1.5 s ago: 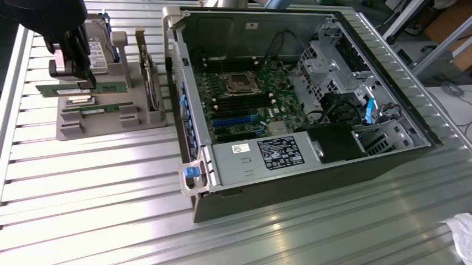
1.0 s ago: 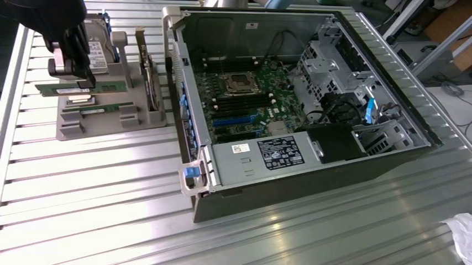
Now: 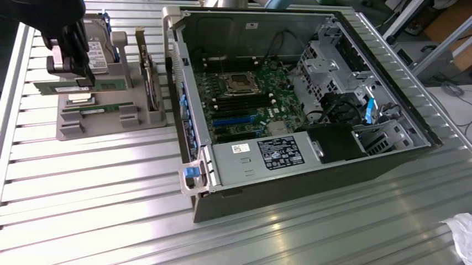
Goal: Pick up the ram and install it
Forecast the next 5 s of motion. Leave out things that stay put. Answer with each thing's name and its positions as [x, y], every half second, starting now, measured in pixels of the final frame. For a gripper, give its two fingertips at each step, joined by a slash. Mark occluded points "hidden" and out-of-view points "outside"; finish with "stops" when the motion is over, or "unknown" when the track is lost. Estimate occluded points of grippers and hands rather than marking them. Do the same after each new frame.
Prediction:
green RAM stick: [81, 87] [81, 86] [80, 85] [79, 84] [79, 83] [79, 82] [78, 81] [77, 80] stops
black robot gripper: [86, 86]/[86, 82] [85, 85]/[85, 82] [85, 84]/[85, 81] [84, 83]/[84, 80] [84, 82]/[84, 79] [84, 81]/[84, 78] [83, 80]/[83, 77] [83, 79]/[83, 76] stops

